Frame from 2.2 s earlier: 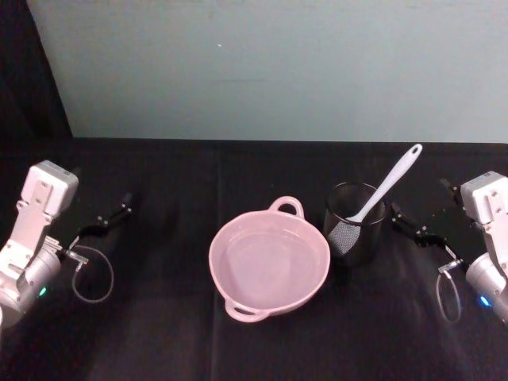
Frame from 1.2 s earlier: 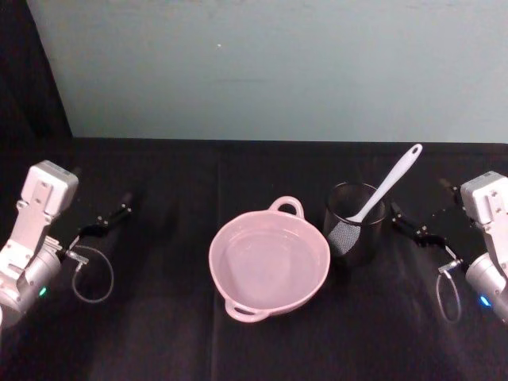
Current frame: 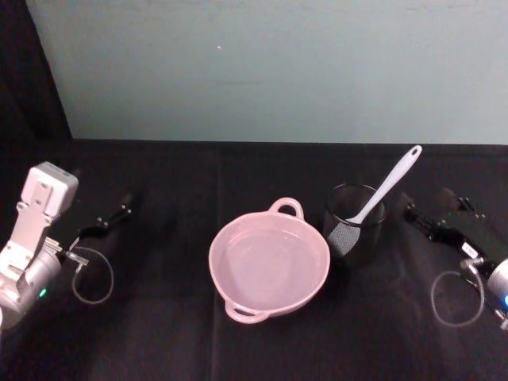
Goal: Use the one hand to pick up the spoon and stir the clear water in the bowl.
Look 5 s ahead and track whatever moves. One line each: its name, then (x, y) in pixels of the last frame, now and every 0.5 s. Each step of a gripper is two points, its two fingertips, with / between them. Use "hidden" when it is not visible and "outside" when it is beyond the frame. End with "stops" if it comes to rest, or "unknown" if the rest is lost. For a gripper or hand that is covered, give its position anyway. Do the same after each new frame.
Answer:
white silicone spoon: (373, 202) (373, 202) (373, 202) (372, 202) (372, 179) (371, 150) (369, 140) (368, 139) (345, 138) (298, 177) (274, 198)
robot's right gripper: (402, 201)/(443, 195) (381, 168)/(407, 174) (381, 159)/(398, 166) (385, 163)/(393, 165) (386, 141)/(391, 140) (373, 112)/(378, 108) (366, 101)/(372, 97) (367, 101)/(373, 97) (354, 99)/(359, 95) (287, 138)/(292, 134) (261, 183)/(265, 178)

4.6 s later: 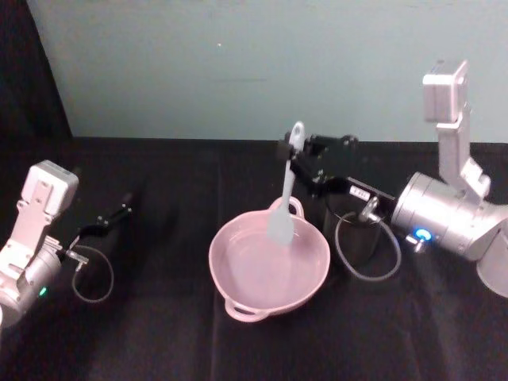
white silicone spoon: (287, 187) (271, 201) (255, 215) (293, 196) (275, 216) (260, 222) (272, 204) (288, 205) (260, 217) (267, 208) (295, 199)
robot's right gripper: (282, 149)/(286, 145) (258, 187)/(262, 182) (247, 182)/(252, 177) (288, 163)/(293, 159) (276, 189)/(281, 184) (244, 191)/(248, 186) (273, 164)/(278, 161) (290, 168)/(295, 164) (251, 190)/(256, 185) (256, 174)/(260, 170) (299, 159)/(304, 156)

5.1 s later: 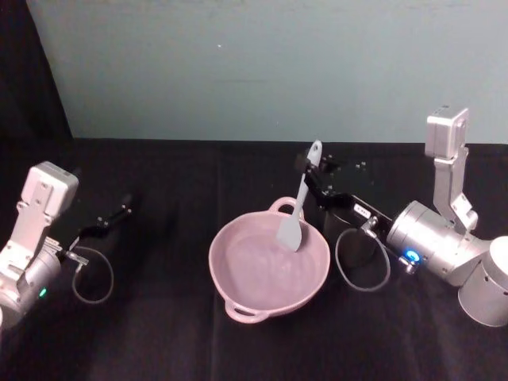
white silicone spoon: (300, 198) (260, 227) (275, 211) (294, 198) (293, 210) (251, 228) (256, 212) (294, 200) (272, 221) (279, 212) (285, 203)
robot's right gripper: (300, 162)/(305, 159) (254, 193)/(259, 189) (244, 183)/(249, 179) (290, 162)/(295, 159) (285, 178)/(290, 173) (242, 197)/(246, 191) (247, 179)/(252, 174) (288, 166)/(293, 162) (260, 193)/(265, 188) (234, 195)/(239, 190) (267, 169)/(272, 165)

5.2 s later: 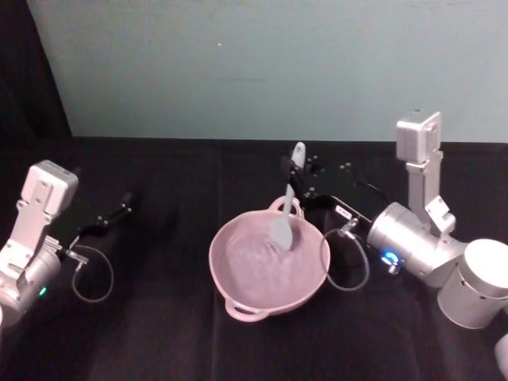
white silicone spoon: (288, 199) (285, 212) (257, 224) (253, 216) (279, 204) (276, 210) (268, 203) (306, 161) (355, 140) (370, 157) (365, 182)
robot's right gripper: (284, 165)/(289, 162) (284, 178)/(289, 174) (241, 200)/(246, 195) (234, 182)/(239, 178) (282, 164)/(287, 160) (264, 181)/(269, 177) (247, 178)/(252, 174) (300, 120)/(305, 116) (362, 89)/(368, 86) (374, 116)/(379, 113) (366, 147)/(371, 145)

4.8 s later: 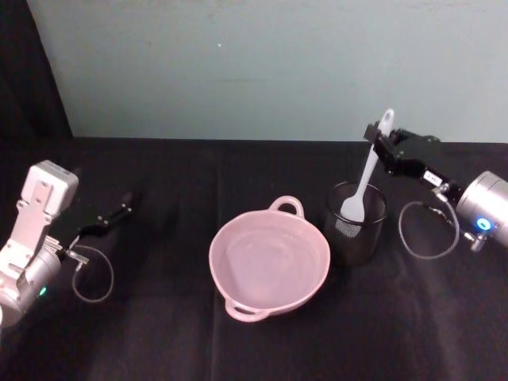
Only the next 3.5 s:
white silicone spoon: (365, 176) (364, 190) (367, 199) (372, 202) stops
robot's right gripper: (370, 134)/(375, 132) (365, 155)/(369, 154) (368, 165)/(381, 163) (368, 178)/(396, 174) (406, 194)/(449, 179) (401, 196)/(444, 176) (395, 203)/(437, 182) (395, 202)/(437, 182)

